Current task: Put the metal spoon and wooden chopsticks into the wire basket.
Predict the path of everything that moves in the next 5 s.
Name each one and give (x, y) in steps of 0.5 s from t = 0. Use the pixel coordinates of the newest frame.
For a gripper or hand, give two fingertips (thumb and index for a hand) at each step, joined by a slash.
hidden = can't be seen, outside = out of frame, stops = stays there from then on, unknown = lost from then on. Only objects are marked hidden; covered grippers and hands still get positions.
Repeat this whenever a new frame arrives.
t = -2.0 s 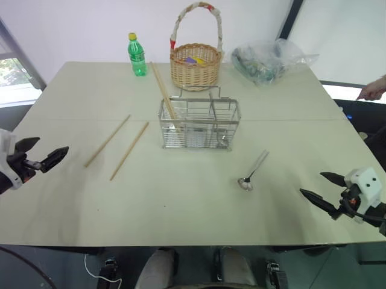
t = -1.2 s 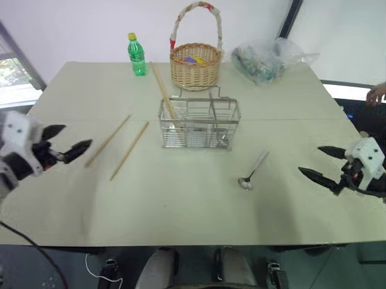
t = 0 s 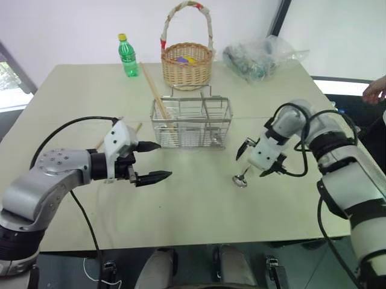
metal spoon: (252, 171) (248, 169) (239, 173) (237, 148) (231, 101) (217, 77) (208, 118) stops
left gripper: (161, 146)/(173, 173) (165, 135)/(177, 162) (164, 127)/(177, 154) (158, 113)/(172, 139) (152, 99)/(168, 125) (155, 91)/(172, 117) (142, 83)/(160, 108) (78, 99)/(101, 110) (89, 130)/(110, 140) (94, 136)/(116, 145) (107, 140)/(109, 142)
right gripper: (236, 160)/(259, 176) (229, 173)/(244, 186) (230, 179)/(233, 181) (230, 150)/(231, 153) (226, 98)/(226, 101) (212, 64)/(210, 67) (232, 53)/(212, 66) (233, 109)/(236, 144) (235, 114)/(232, 147) (238, 115)/(234, 147) (243, 120)/(239, 152)

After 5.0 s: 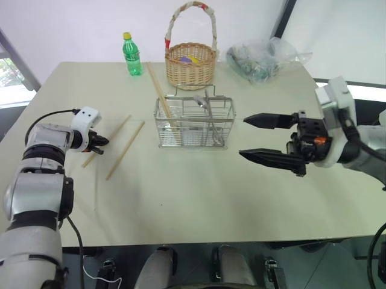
wooden chopstick: (107, 141) (92, 82) (126, 89) (160, 96) (188, 101) stops
wooden chopstick: (128, 151) (128, 151) (128, 151) (128, 151) (128, 151) (128, 151) (128, 151) (128, 151) (126, 148) (119, 68) (154, 47)
left gripper: (107, 140)/(109, 142) (93, 89)/(94, 91) (119, 82)/(128, 84) (145, 76)/(162, 78) (163, 69)/(186, 70) (100, 69)/(127, 75) (121, 110)/(144, 119) (129, 128)/(151, 137) (137, 129)/(142, 132) (111, 32)/(114, 34) (148, 2)/(151, 4)
right gripper: (243, 120)/(239, 152) (247, 125)/(242, 155) (252, 120)/(243, 149) (256, 115)/(245, 143) (259, 110)/(247, 137) (256, 116)/(244, 143) (252, 120)/(241, 148) (249, 123)/(239, 152) stops
human hand: outside outside outside outside outside outside (368, 105)/(370, 111) (359, 116)/(363, 123) (353, 114)/(357, 122) (328, 97)/(336, 108) (321, 93)/(330, 104)

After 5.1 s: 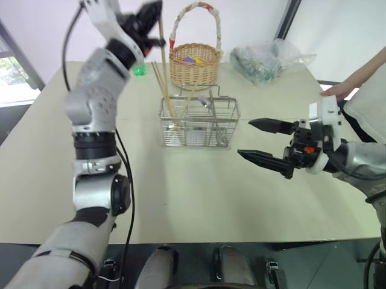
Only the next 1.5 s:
wooden chopstick: (163, 47) (179, 73) (179, 93) (179, 93)
left gripper: (159, 1)/(162, 2) (171, 36)/(185, 37) (144, 66)/(167, 78) (119, 109)/(134, 134)

